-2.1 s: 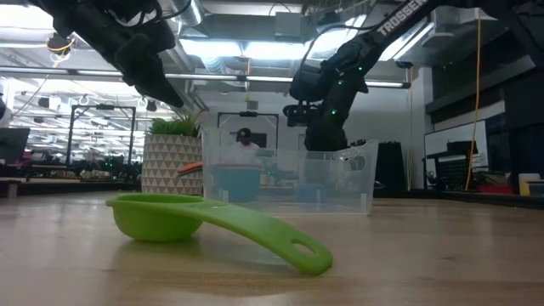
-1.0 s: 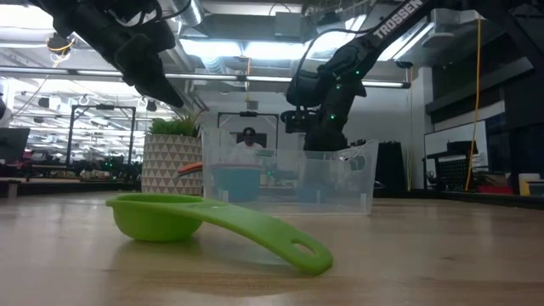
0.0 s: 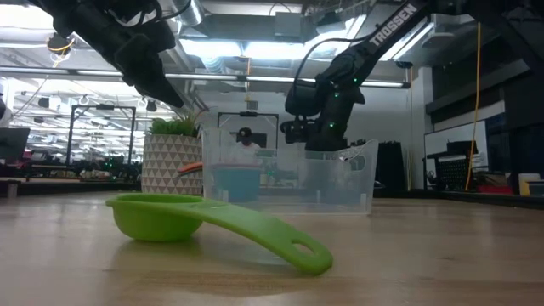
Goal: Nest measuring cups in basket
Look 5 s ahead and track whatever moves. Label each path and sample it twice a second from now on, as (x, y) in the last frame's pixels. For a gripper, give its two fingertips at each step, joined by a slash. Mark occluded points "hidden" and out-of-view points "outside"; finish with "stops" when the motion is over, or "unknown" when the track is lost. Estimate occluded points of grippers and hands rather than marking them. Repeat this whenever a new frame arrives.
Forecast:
dark blue measuring cup: (308, 192) (308, 192) (308, 192) (308, 192) (308, 192) (308, 192) (308, 192) (308, 192) (310, 191) (308, 155) (298, 100)
robot's right gripper: (309, 194)/(309, 193) (306, 187)/(304, 191) (307, 188)/(304, 191) (305, 186)/(303, 190) (305, 187)/(303, 191) (326, 191)/(326, 194) (340, 191)/(341, 191) (344, 196)/(345, 195) (341, 195)/(342, 194) (324, 163)/(326, 165) (296, 87)/(300, 105)

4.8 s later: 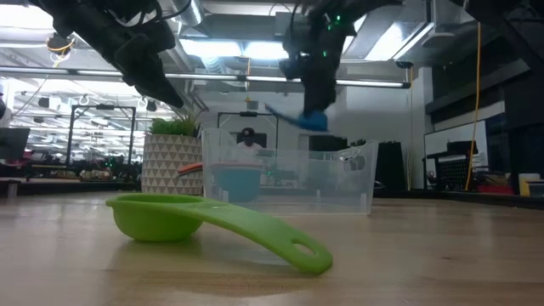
dark blue measuring cup: (304, 121) (288, 69) (289, 71) (293, 73) stops
robot's left gripper: (183, 104)/(183, 104) (187, 100)/(187, 99) (217, 47)/(217, 47) (221, 46)/(221, 44) (245, 55)/(242, 53) (254, 49)/(251, 48) stops
robot's right gripper: (307, 119)/(310, 127) (293, 56)/(294, 85) (293, 57)/(294, 88) (298, 54)/(297, 91) (301, 55)/(302, 94) (300, 55)/(301, 94) (299, 55)/(300, 94) (299, 54)/(300, 95) (299, 55)/(299, 96) (298, 60)/(298, 100) (299, 55)/(298, 95)

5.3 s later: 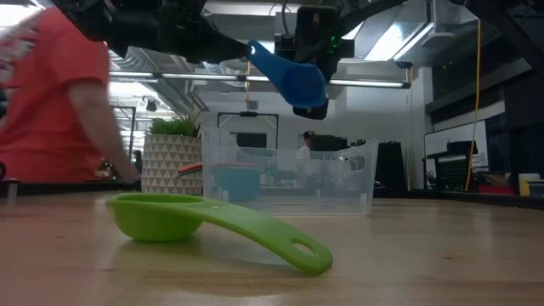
dark blue measuring cup: (294, 79) (293, 79) (292, 78) (292, 79) (288, 81) (281, 79) (253, 71) (234, 92) (238, 122) (242, 140) (246, 143)
teal measuring cup: (234, 183) (234, 183) (234, 183) (234, 183) (234, 183) (234, 183) (234, 183) (234, 183) (234, 183) (238, 183) (246, 184)
orange measuring cup: (227, 173) (227, 173) (227, 173) (227, 173) (227, 173) (227, 173) (227, 173) (227, 173) (227, 173) (231, 172) (241, 174)
robot's left gripper: (251, 49)/(251, 49) (252, 53)/(251, 53) (252, 52)/(252, 52) (252, 53)/(252, 53) (252, 54)/(252, 54) (254, 52)/(254, 52) (229, 33)/(229, 33) (213, 51)/(213, 51) (220, 84)/(220, 84) (220, 106)/(220, 106) (222, 115)/(224, 111)
robot's right gripper: (298, 66)/(296, 104) (296, 69)/(295, 104) (283, 64)/(283, 100) (280, 67)/(280, 102) (265, 66)/(263, 97) (279, 70)/(274, 92) (285, 92)/(284, 104) (282, 92)/(280, 103) stops

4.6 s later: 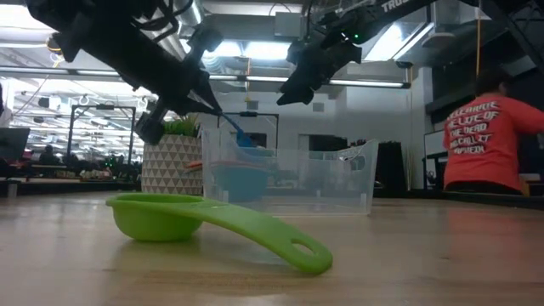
dark blue measuring cup: (243, 143) (246, 143) (245, 143) (246, 147) (244, 164) stops
robot's left gripper: (220, 110)/(220, 110) (222, 115)/(224, 112) (226, 125)/(233, 115) (227, 137)/(236, 126) (221, 137)/(231, 125) (217, 102)/(225, 90) (163, 74)/(172, 59) (55, 125)/(67, 114) outside outside outside
robot's right gripper: (281, 90)/(278, 103) (281, 90)/(278, 103) (281, 90)/(278, 103) (281, 91)/(278, 103) (284, 92)/(280, 105) (290, 93)/(284, 106) (301, 93)/(292, 108) (300, 90)/(289, 106) stops

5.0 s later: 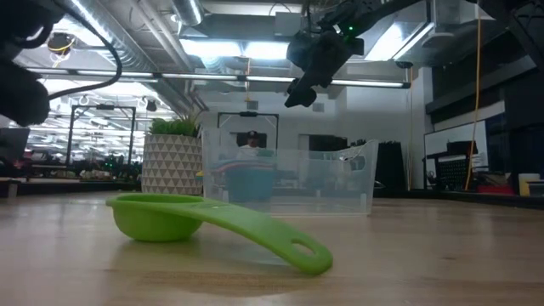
robot's left gripper: outside outside outside outside outside outside outside outside (23, 108)/(23, 107) (202, 81)/(202, 81) (226, 72)/(226, 72)
robot's right gripper: (298, 88)/(287, 105) (298, 88)/(287, 105) (298, 88)/(287, 105) (298, 88)/(287, 105) (298, 88)/(287, 105) (298, 88)/(287, 105) (300, 89)/(288, 105) (303, 94)/(294, 108) (306, 96)/(297, 110) (306, 101)/(298, 113) (311, 105)/(305, 117)

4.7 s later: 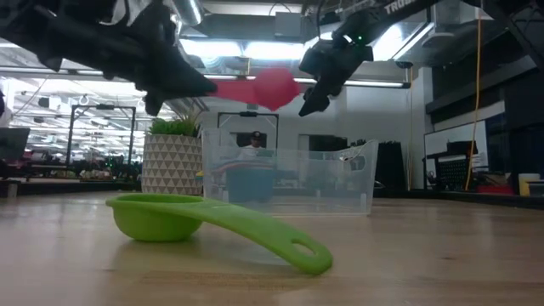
pinkish red measuring cup: (261, 88) (252, 104) (244, 120) (246, 127) (248, 134) (251, 141) (249, 160) (246, 164) stops
robot's left gripper: (216, 89)/(216, 89) (224, 69)/(224, 69) (215, 94)/(215, 94) (217, 119)/(217, 120) (218, 116)/(218, 119) (221, 116)/(221, 119) (221, 114)/(221, 117) (220, 118)/(221, 119) (214, 142)/(215, 142) (211, 154)/(211, 154) (207, 176)/(207, 176)
robot's right gripper: (308, 102)/(300, 114) (312, 105)/(306, 117) (311, 105)/(305, 117) (307, 95)/(299, 109) (305, 94)/(297, 108) (305, 94)/(296, 108) (305, 94)/(296, 108) (303, 91)/(294, 107) (294, 73)/(279, 92) (288, 124)/(276, 132) (285, 158)/(275, 159)

